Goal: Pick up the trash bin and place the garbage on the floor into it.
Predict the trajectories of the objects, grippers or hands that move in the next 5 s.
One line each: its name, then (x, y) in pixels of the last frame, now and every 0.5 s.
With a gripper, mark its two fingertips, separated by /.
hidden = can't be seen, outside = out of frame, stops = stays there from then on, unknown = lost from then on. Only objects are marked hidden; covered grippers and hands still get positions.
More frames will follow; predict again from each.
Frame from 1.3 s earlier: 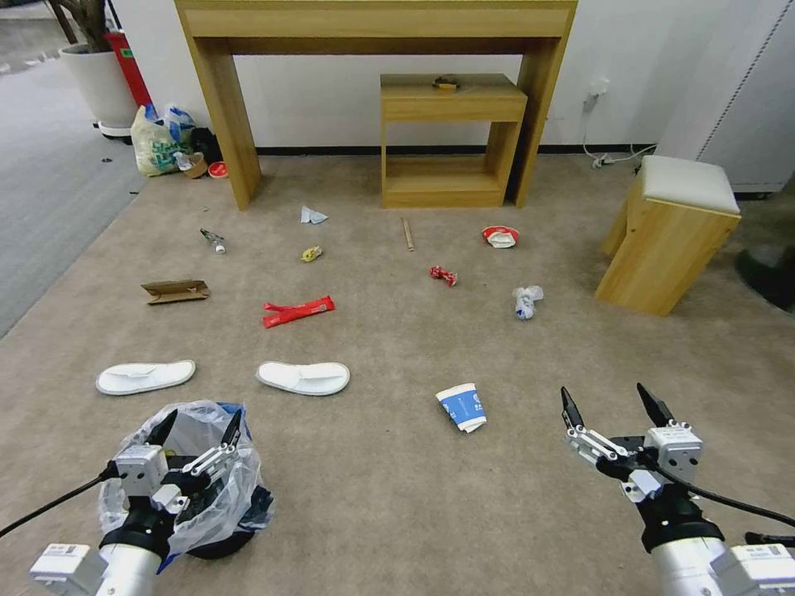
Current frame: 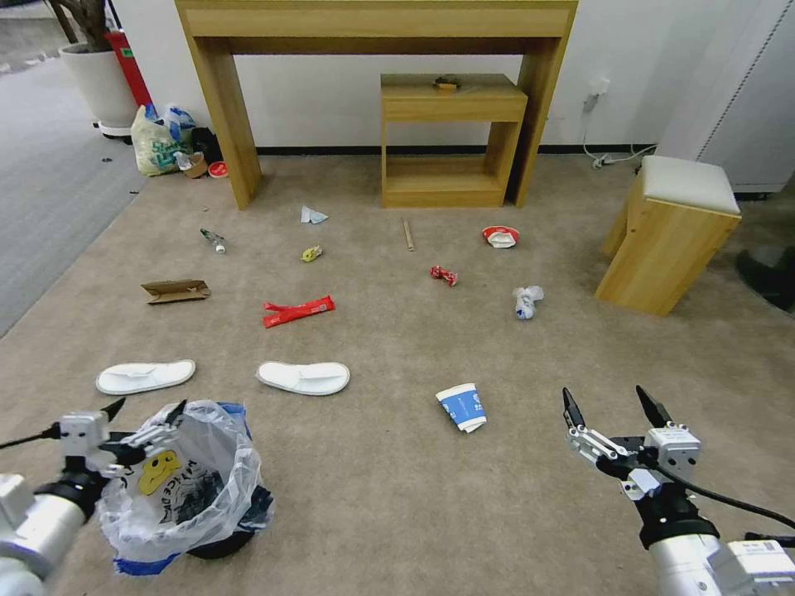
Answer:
trash bin with plastic liner: (186, 486) (186, 486) (186, 486) (186, 486) (186, 486) (186, 486) (183, 486) (196, 474) (209, 462) (223, 458) (239, 465)
robot's left gripper: (130, 405)/(192, 406) (115, 429)/(168, 428) (95, 446)/(146, 446) (94, 463)/(143, 466) (105, 476)/(152, 479) (118, 471)/(152, 474) (133, 472)/(141, 472) (142, 469)/(142, 469) (158, 433)/(158, 433) (166, 466)/(166, 466) (200, 481)/(201, 480)
robot's right gripper: (640, 390)/(566, 392) (643, 394)/(571, 393) (643, 402)/(574, 399) (644, 406)/(575, 402) (644, 410)/(575, 405) (650, 409)/(580, 402) (649, 408)/(580, 400) (650, 405)/(581, 396) (648, 401)/(580, 391) (641, 399)/(575, 390) (639, 383)/(571, 377)

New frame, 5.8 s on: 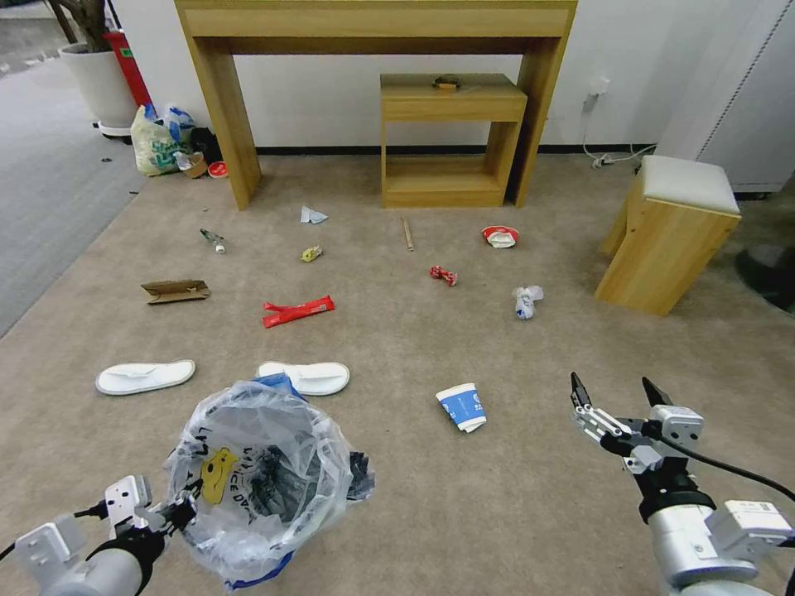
blue and white paper cup: (462, 407) (462, 407) (463, 414) (466, 432) (469, 450) (471, 468) stops
white slipper: (304, 377) (304, 377) (303, 384) (301, 394) hidden hidden hidden (291, 431) stops
white slipper: (145, 377) (145, 377) (141, 383) (132, 398) (123, 414) (114, 429) stops
robot's right gripper: (646, 381)/(575, 376) (644, 381)/(573, 377) (642, 383)/(572, 379) (643, 385)/(572, 381) (638, 392)/(569, 387) (618, 423)/(563, 417) (572, 459)/(531, 456) (527, 469)/(492, 469) (506, 460)/(473, 464) (494, 466)/(461, 469) (488, 466)/(455, 468)

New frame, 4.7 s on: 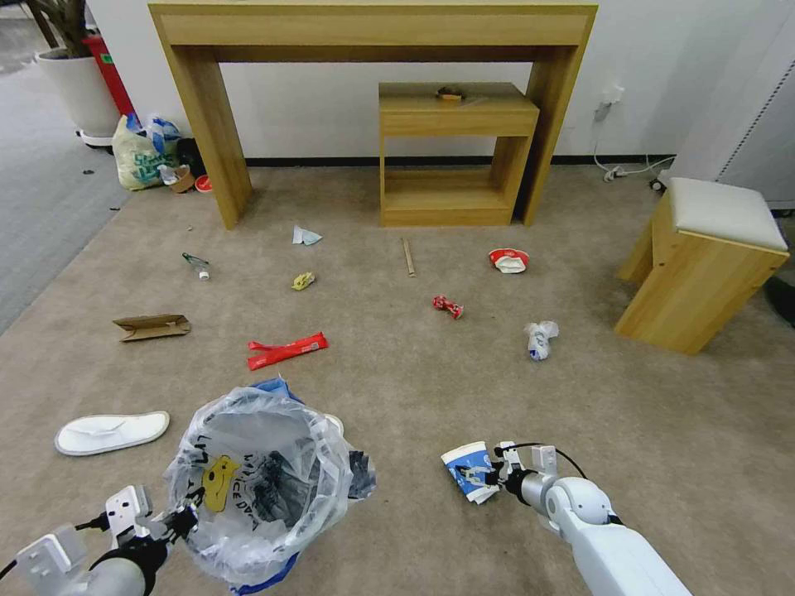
trash bin with plastic liner: (263, 483) (266, 483) (269, 482) (269, 481) (267, 478) (261, 474) (261, 472) (261, 462) stops
blue and white paper cup: (472, 472) (470, 472) (463, 474) (462, 472) (468, 424) (445, 334) (288, 354) (222, 404) (258, 450) (283, 459) (280, 463)
robot's left gripper: (202, 494)/(203, 493) (204, 493)/(204, 493) (206, 493)/(207, 493) (208, 492)/(208, 492) (205, 487)/(206, 487) (202, 484)/(202, 484) (200, 480)/(201, 479) (199, 471)/(200, 470) (202, 462)/(202, 461) (202, 461)/(202, 461) (199, 469)/(199, 468)
robot's right gripper: (492, 466)/(459, 468) (486, 467)/(453, 471) (476, 469)/(452, 471) (466, 469)/(461, 469) (476, 425)/(476, 425) (448, 326)/(447, 326) (289, 312)/(288, 313) (222, 416)/(222, 416) (236, 412)/(222, 431) (315, 321)/(274, 354) (426, 298)/(382, 320)

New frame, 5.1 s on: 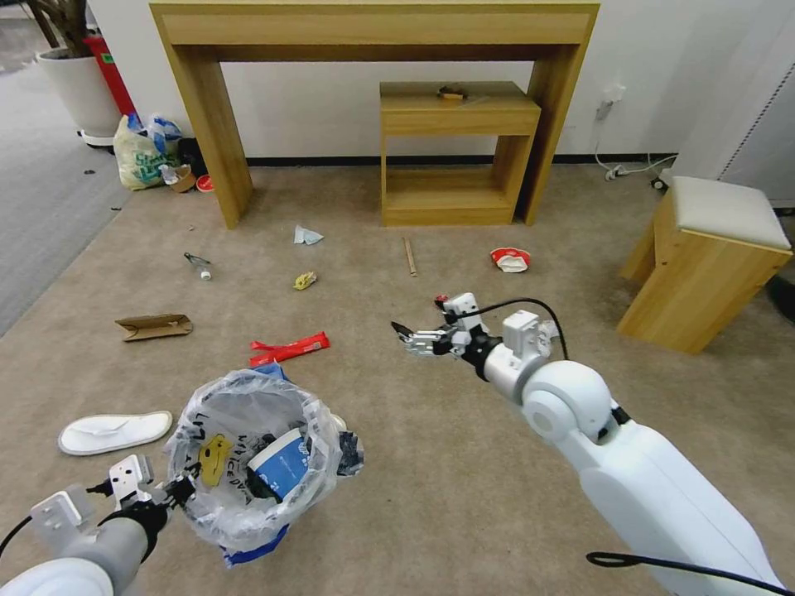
white slipper: (293, 431) (333, 431) (373, 432) (401, 432) (402, 432) (402, 432) (402, 432) (404, 427) (406, 413) (395, 361) (338, 292)
white slipper: (114, 432) (154, 432) (194, 431) (221, 431) hidden hidden hidden hidden hidden hidden (222, 431)
robot's right gripper: (437, 301)/(394, 323) (457, 313)/(413, 334) (460, 328)/(416, 350) (468, 349)/(429, 374) (448, 380)/(430, 417) (421, 408)/(410, 445) (427, 413)/(415, 444) (426, 416)/(421, 428) (422, 422)/(422, 422) (417, 373)/(417, 374) (353, 291)/(353, 291)

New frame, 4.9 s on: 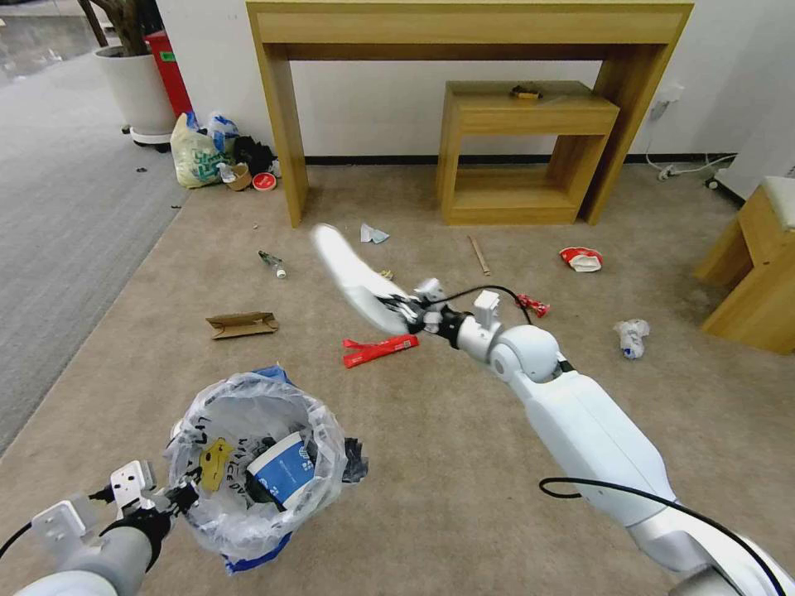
trash bin with plastic liner: (261, 466) (268, 463) (273, 460) (273, 457) (273, 455) (273, 453) (273, 453) (273, 453) (272, 453) (264, 455) (258, 456)
white slipper: (361, 282) (246, 333) (157, 378) (173, 400) (190, 410) (205, 411) (214, 418) (227, 426) (258, 447) (264, 457) (258, 457)
robot's left gripper: (199, 473)/(200, 472) (208, 469)/(209, 469) (214, 464)/(215, 464) (216, 460)/(216, 460) (215, 459)/(215, 459) (216, 457)/(216, 457) (216, 457)/(216, 456) (214, 457)/(214, 457) (215, 455)/(215, 455) (204, 461)/(204, 461) (198, 460)/(198, 460)
robot's right gripper: (380, 296)/(380, 296) (239, 321)/(239, 321) (197, 394)/(197, 394) (214, 417)/(214, 417) (223, 427)/(223, 427) (240, 424)/(240, 425) (254, 418)/(242, 434) (272, 399)/(236, 443) (282, 374)/(238, 424) (385, 322)/(341, 349) (476, 324)/(430, 339)

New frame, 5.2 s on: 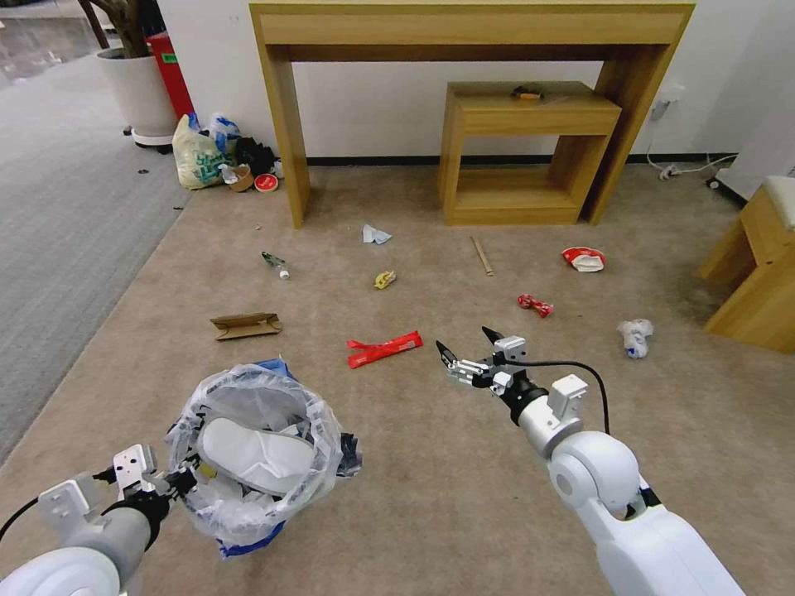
white slipper: hidden hidden hidden (380, 427) (378, 427) (378, 427) (378, 427) (378, 427) (377, 423) (375, 392) (371, 327)
robot's right gripper: (486, 330)/(440, 344) (487, 342)/(441, 357) (489, 352)/(443, 366) (488, 368)/(447, 383) (431, 389)/(406, 420) (399, 391)/(379, 421) (398, 412)/(383, 444) (389, 423)/(382, 437) (385, 426)/(385, 426) (388, 393)/(388, 393) (382, 317)/(382, 317)

